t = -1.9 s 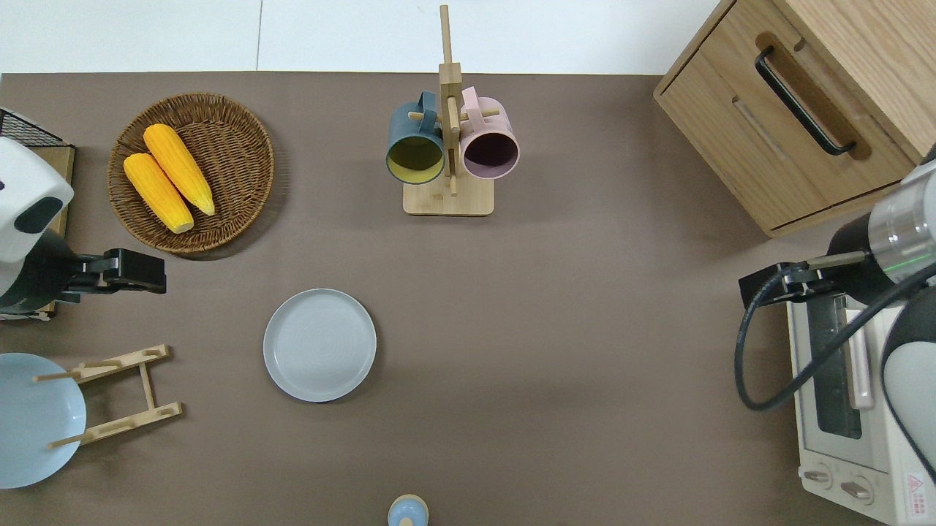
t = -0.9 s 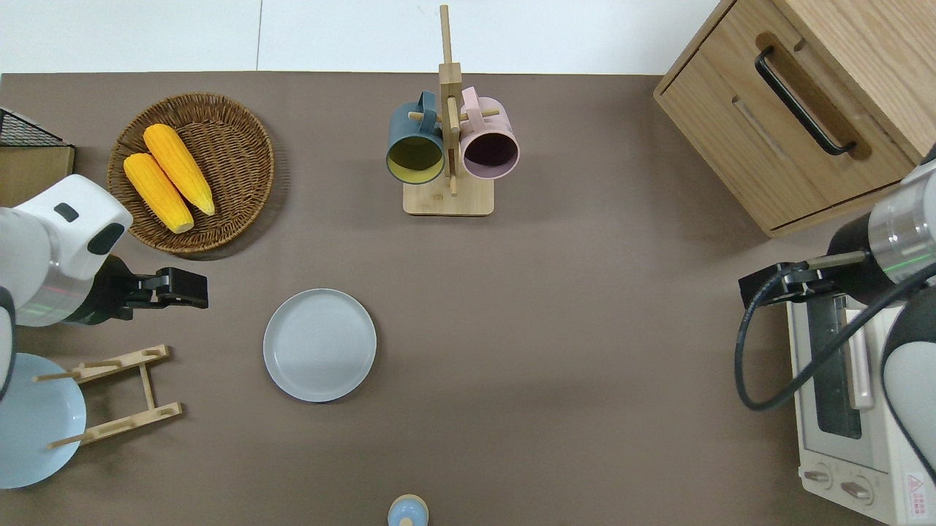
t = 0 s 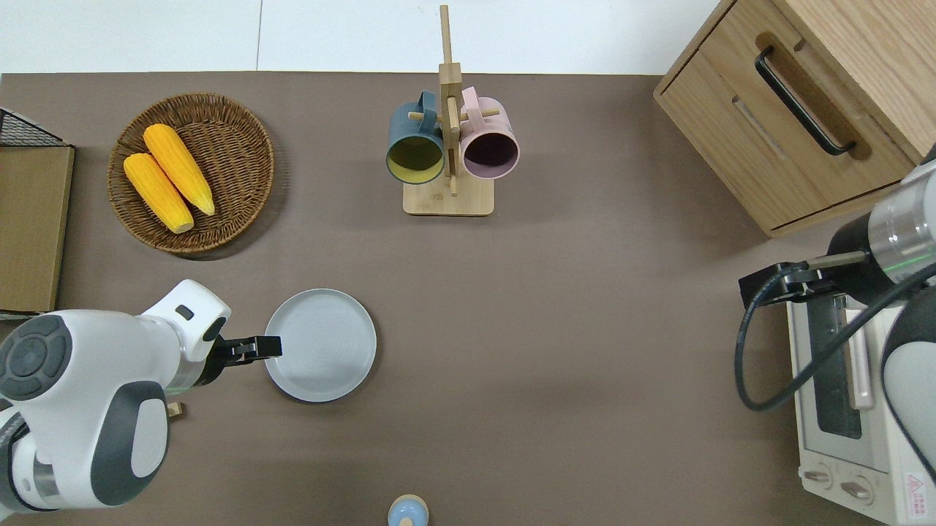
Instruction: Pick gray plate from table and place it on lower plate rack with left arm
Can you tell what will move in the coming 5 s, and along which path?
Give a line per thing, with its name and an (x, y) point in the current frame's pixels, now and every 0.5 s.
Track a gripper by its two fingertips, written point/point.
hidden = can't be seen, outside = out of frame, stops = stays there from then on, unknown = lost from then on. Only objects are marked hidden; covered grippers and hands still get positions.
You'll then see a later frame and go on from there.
gray plate: (320, 345) (320, 345) (320, 345) (320, 345) (320, 345) (318, 344) (316, 344) (298, 344) (250, 342) (183, 348) (107, 372)
left gripper: (279, 342)/(281, 351) (289, 352)/(290, 359) (300, 348)/(301, 355) (294, 347)/(295, 354) (288, 346)/(289, 354) (280, 342)/(282, 350) (273, 337)/(274, 346) (250, 333)/(250, 342) (189, 330)/(189, 344) (119, 334)/(119, 345) outside

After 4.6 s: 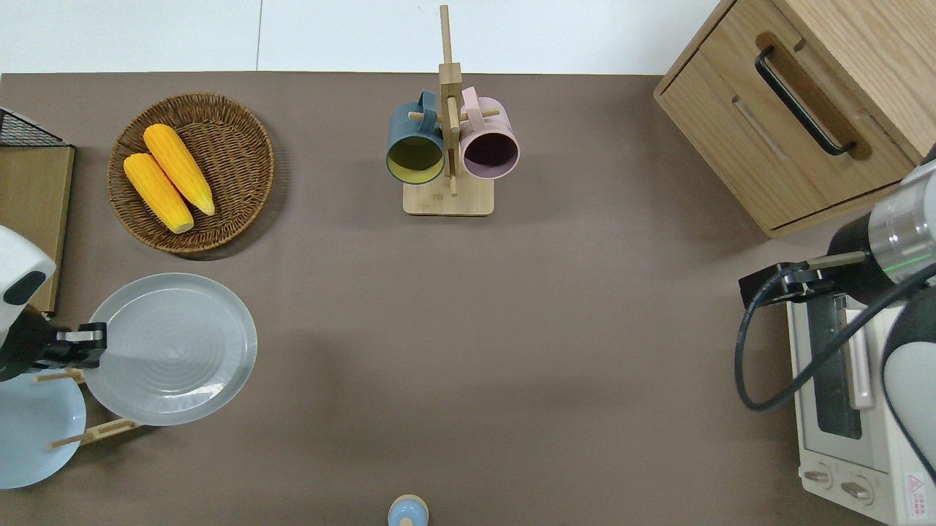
gray plate: (170, 349) (91, 378) (13, 407) (8, 424) (34, 423) (61, 414) (88, 405) (98, 397) stops
left gripper: (105, 335)/(105, 345) outside outside (0, 359)/(0, 365) (28, 361)/(33, 365) (58, 355)/(64, 359) (88, 348)/(94, 352) (99, 342)/(105, 348) (116, 335)/(122, 342) (142, 325)/(145, 336) (169, 315)/(169, 330)

